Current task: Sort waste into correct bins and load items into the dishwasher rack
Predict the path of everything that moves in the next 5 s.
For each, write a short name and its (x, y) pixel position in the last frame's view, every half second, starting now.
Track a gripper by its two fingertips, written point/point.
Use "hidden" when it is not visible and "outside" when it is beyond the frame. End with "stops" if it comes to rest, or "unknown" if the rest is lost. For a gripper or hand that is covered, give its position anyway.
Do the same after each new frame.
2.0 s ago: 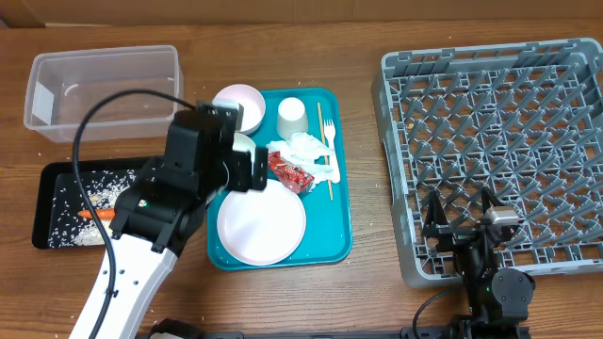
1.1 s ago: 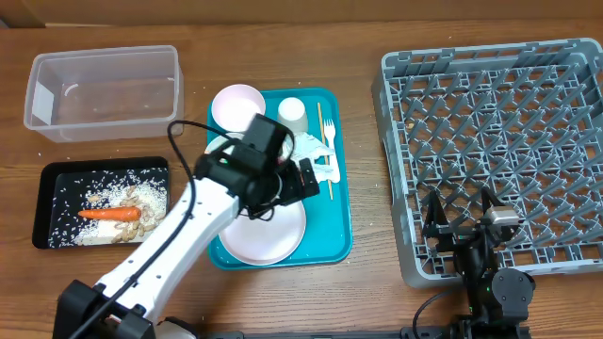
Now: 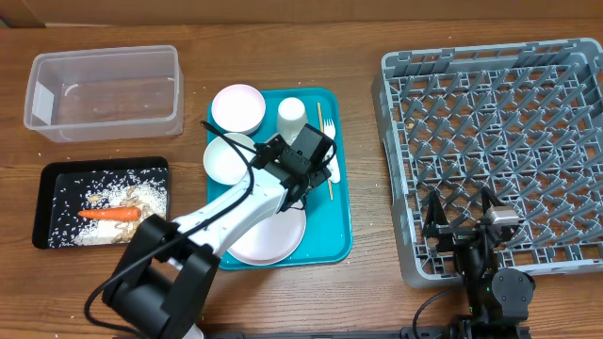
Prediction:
robot's left gripper: (288, 190)/(316, 168) (294, 183)/(316, 167) (306, 179)/(306, 179) (299, 150)/(299, 150) (220, 104)/(220, 104) (136, 90)/(138, 84) (115, 116)/(134, 77) (221, 118)/(252, 92) (263, 144)/(306, 134) (265, 135)/(300, 126) (276, 141)/(288, 138)

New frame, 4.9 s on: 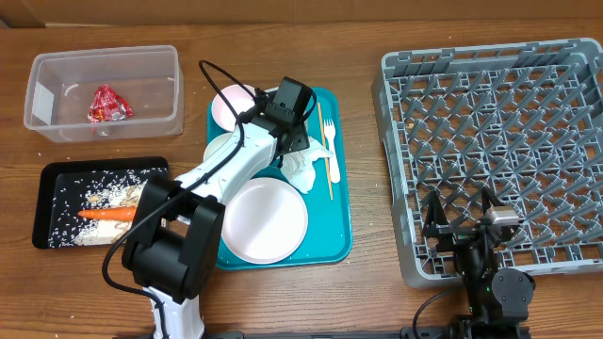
red foil wrapper: (109, 105) (109, 105) (104, 105) (99, 105) (96, 105) (96, 105) (96, 105) (96, 105) (96, 105) (96, 105) hidden
crumpled white napkin: (285, 130) hidden hidden hidden hidden (136, 111) stops
robot's left gripper: (269, 142)/(295, 135) (277, 124)/(277, 124) (147, 63)/(152, 59) (101, 104)/(136, 73) (259, 131)/(309, 133) (283, 155)/(325, 164) (284, 155)/(324, 163) (297, 158)/(309, 161) (303, 120)/(303, 120) (127, 57)/(129, 55) (82, 98)/(123, 72)

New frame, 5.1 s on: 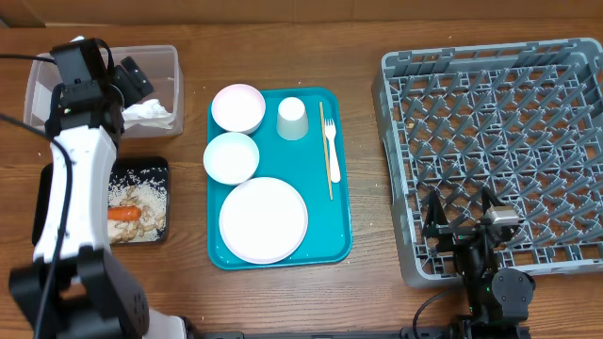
robot's left gripper: (95, 98)/(138, 72) (222, 164)/(268, 152) (258, 219)/(307, 215) (289, 226)/(337, 230) (176, 239)/(217, 208) (130, 260)/(158, 214) stops
robot's right gripper: (434, 192)/(483, 189) (434, 192)/(483, 189) (434, 192)/(483, 189) (434, 192)/(483, 189) (434, 192)/(483, 189) (434, 192)/(483, 189) (386, 239)/(411, 204) (398, 275)/(401, 229) (412, 181)/(443, 167) (293, 212)/(338, 196) (278, 211)/(321, 199)

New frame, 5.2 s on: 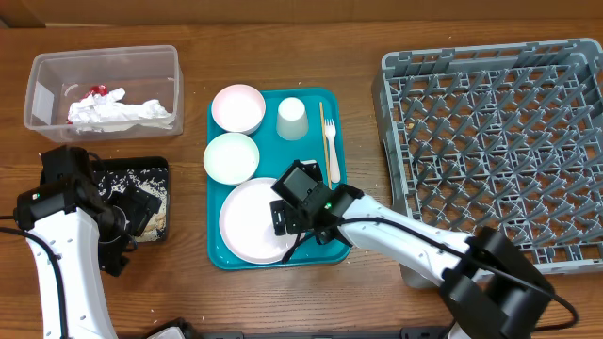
pale pink plate: (263, 220) (263, 220) (263, 220) (293, 194) (385, 116) hidden hidden hidden (569, 109) stops
robot's right gripper: (280, 217)/(322, 208) (290, 217)/(318, 213) (299, 218)/(315, 217) (308, 221)/(308, 220) (383, 167)/(384, 167) (583, 77)/(583, 78) (591, 70)/(596, 70) (575, 71)/(593, 69) (566, 91)/(581, 96) (538, 111)/(545, 114) (528, 118)/(533, 120)

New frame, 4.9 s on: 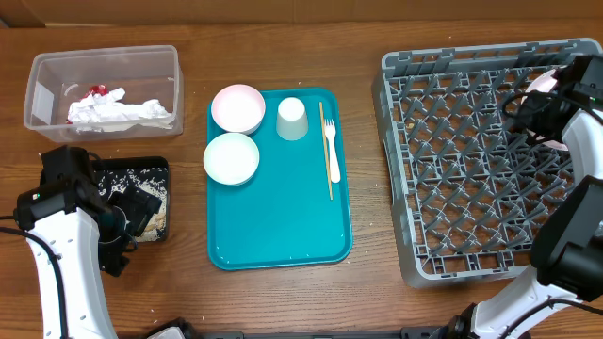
pale pink plate: (568, 110) (566, 110) (560, 108) (541, 98) (535, 95) (534, 95) (527, 94) (514, 95) (514, 94) (514, 95) (527, 96)
robot's right gripper: (529, 116)/(535, 119) (521, 123)/(526, 126) (511, 121)/(516, 124) (497, 118)/(502, 121) (526, 62)/(551, 77) (569, 70)/(601, 94) (541, 68)/(563, 85) (482, 61)/(508, 72) (369, 137)/(392, 133) (357, 152)/(372, 148) (372, 130)/(377, 129)

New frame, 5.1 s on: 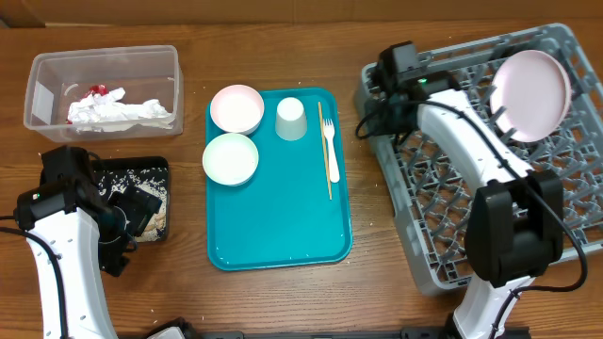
pale pink plate: (530, 96) (555, 98) (573, 100) stops
white cup: (291, 119) (291, 119) (291, 119) (291, 119) (291, 119) (293, 119) (297, 117) (300, 117) (331, 92) (505, 62) (489, 108)
grey dishwasher rack: (496, 157) (511, 155) (524, 153) stops
robot's right gripper: (380, 123)/(385, 122) (415, 98)/(420, 98) (411, 93)/(419, 94) (392, 79)/(414, 84) (297, 89)/(340, 87) (279, 115)/(319, 111) (281, 120)/(316, 115) (288, 115)/(317, 110) (326, 78)/(356, 76) (504, 46)/(535, 60) (498, 75)/(541, 95)

